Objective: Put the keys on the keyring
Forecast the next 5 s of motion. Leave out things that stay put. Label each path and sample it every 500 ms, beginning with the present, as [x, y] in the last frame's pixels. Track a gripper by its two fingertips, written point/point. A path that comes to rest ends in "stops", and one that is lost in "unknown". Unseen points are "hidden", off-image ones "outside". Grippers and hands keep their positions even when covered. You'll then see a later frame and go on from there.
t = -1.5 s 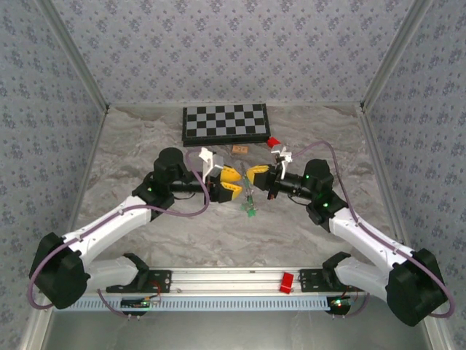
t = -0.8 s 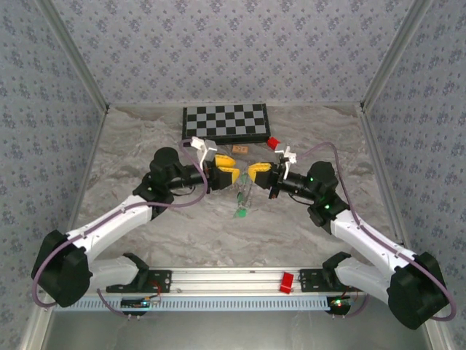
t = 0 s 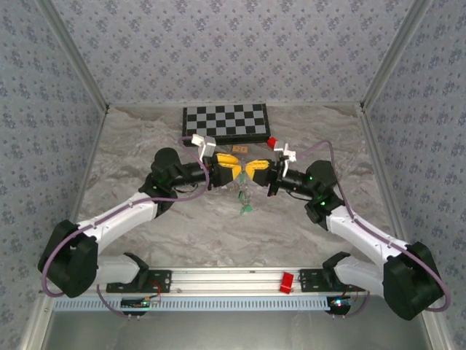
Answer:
large metal keyring with green-tagged keys: [244, 185] [245, 185] [246, 184] [248, 184] [253, 184] [248, 184] [247, 184] [245, 184] [250, 184] [246, 189] [238, 199]
robot's left gripper: [239, 161]/[241, 168] [242, 168]/[243, 172] [240, 166]/[242, 171] [244, 164]/[245, 168] [247, 173]/[248, 177] [239, 163]/[241, 169] [243, 162]/[245, 167] [245, 162]/[246, 166] [247, 164]/[247, 164] [245, 176]/[245, 177] [239, 186]/[239, 186]
robot's right gripper: [247, 166]/[247, 166] [249, 162]/[249, 162] [249, 162]/[249, 162] [248, 162]/[248, 162] [248, 162]/[248, 162] [248, 162]/[248, 162] [247, 162]/[247, 162] [247, 163]/[247, 163] [248, 162]/[248, 162] [251, 169]/[253, 166] [241, 178]/[243, 174]

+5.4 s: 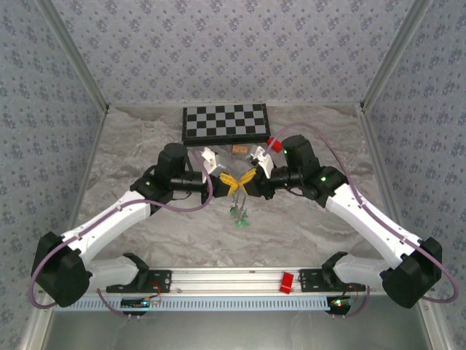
robot's left gripper: [238, 186]/[238, 186] [238, 187]/[238, 187] [237, 189]/[237, 189] [237, 191]/[237, 191] [237, 191]/[237, 192] [233, 178]/[234, 186] [234, 178]/[234, 183] [237, 183]/[237, 184] [237, 183]/[238, 188] [236, 179]/[237, 185] [238, 177]/[239, 182]
robot's right gripper: [240, 185]/[242, 181] [239, 186]/[240, 184] [239, 189]/[239, 187] [238, 191]/[239, 189] [238, 190]/[238, 190] [241, 184]/[241, 184] [240, 177]/[240, 177] stops

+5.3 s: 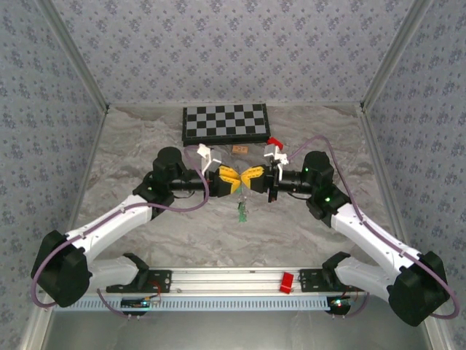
large metal keyring with green-tagged keys: [241, 193] [243, 194] [240, 198] [237, 202] [237, 203] [236, 204] [235, 205] [234, 206] [239, 198] [234, 180] [234, 181]
robot's left gripper: [240, 178]/[241, 183] [241, 182]/[241, 182] [239, 186]/[239, 186] [236, 191]/[236, 191] [236, 193]/[236, 193] [236, 193]/[236, 193] [236, 193]/[236, 193] [235, 194]/[235, 194] [231, 180]/[232, 188] [228, 166]/[231, 173] [230, 162]/[234, 169]
robot's right gripper: [242, 176]/[242, 176] [242, 176]/[242, 176] [247, 178]/[250, 172] [239, 186]/[242, 177] [239, 191]/[242, 183] [237, 191]/[239, 185] [237, 190]/[237, 190] [236, 191]/[236, 191] [244, 186]/[244, 186] [243, 163]/[243, 163] [243, 159]/[243, 159]

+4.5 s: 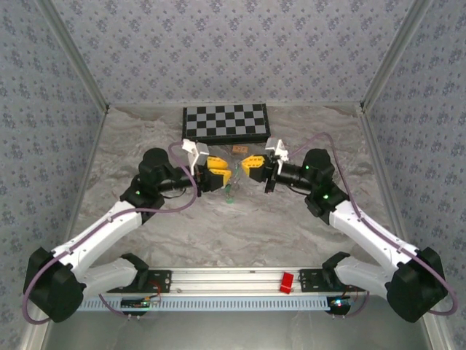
large metal keyring with green-tagged keys: [234, 180] [234, 181] [236, 182] [238, 183] [237, 183] [241, 183] [235, 183] [236, 184] [238, 184] [241, 188] [238, 194]
robot's left gripper: [228, 166]/[231, 173] [231, 162]/[234, 169] [232, 163]/[234, 169] [233, 166]/[233, 168] [233, 169]/[233, 169] [236, 170]/[236, 170] [234, 167]/[235, 172] [236, 166]/[237, 170] [238, 169]/[238, 169] [238, 174]/[238, 174] [237, 181]/[237, 181]
robot's right gripper: [243, 162]/[243, 162] [243, 159]/[243, 159] [240, 163]/[240, 163] [239, 165]/[239, 165] [239, 165]/[239, 165] [239, 164]/[239, 164] [240, 163]/[240, 163] [237, 165]/[237, 165] [238, 165]/[238, 165] [240, 168]/[243, 161] [242, 172]/[246, 164]

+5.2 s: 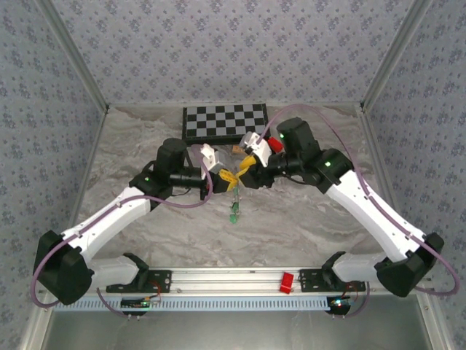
large metal keyring with green-tagged keys: [235, 196] [237, 198] [237, 199] [235, 199] [236, 199] [238, 191] [236, 182] [239, 181] [234, 179] [238, 180] [239, 180]
robot's left gripper: [237, 182]/[237, 182] [237, 183]/[237, 183] [237, 184]/[237, 184] [236, 185]/[236, 185] [232, 173]/[234, 183] [226, 162]/[230, 173] [229, 159]/[232, 167] [230, 156]/[233, 163] [234, 158]/[236, 162] [236, 162]/[236, 162] [240, 164]/[241, 168]
robot's right gripper: [237, 176]/[241, 168] [238, 184]/[241, 178] [238, 184]/[239, 180] [238, 184]/[238, 184] [241, 185]/[241, 185] [243, 168]/[243, 168] [240, 159]/[240, 159] stops

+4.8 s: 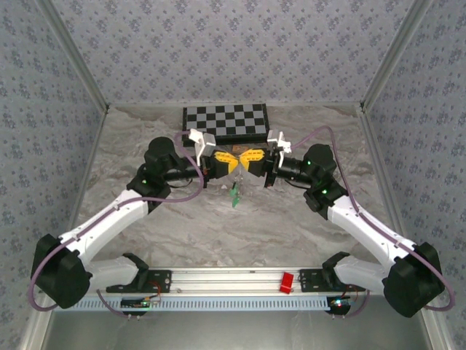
large metal keyring with green-tagged keys: [237, 179] [241, 180] [243, 181] [237, 182] [237, 179] [240, 180] [241, 183] [239, 192] stops
robot's left gripper: [238, 163]/[238, 163] [242, 167]/[244, 172] [232, 160]/[234, 166] [235, 158]/[237, 162] [237, 160]/[237, 163] [237, 162]/[237, 162] [237, 168]/[237, 168] [237, 177]/[237, 177] [236, 180]/[236, 180] [236, 182]/[236, 182] [233, 173]/[234, 178]
robot's right gripper: [240, 157]/[240, 157] [240, 157]/[240, 157] [240, 157]/[240, 157] [239, 158]/[239, 158] [237, 158]/[237, 158] [237, 158]/[237, 158] [240, 165]/[243, 157] [240, 167]/[244, 159] [237, 180]/[238, 175] [238, 179]/[238, 179] [239, 176]/[239, 176]

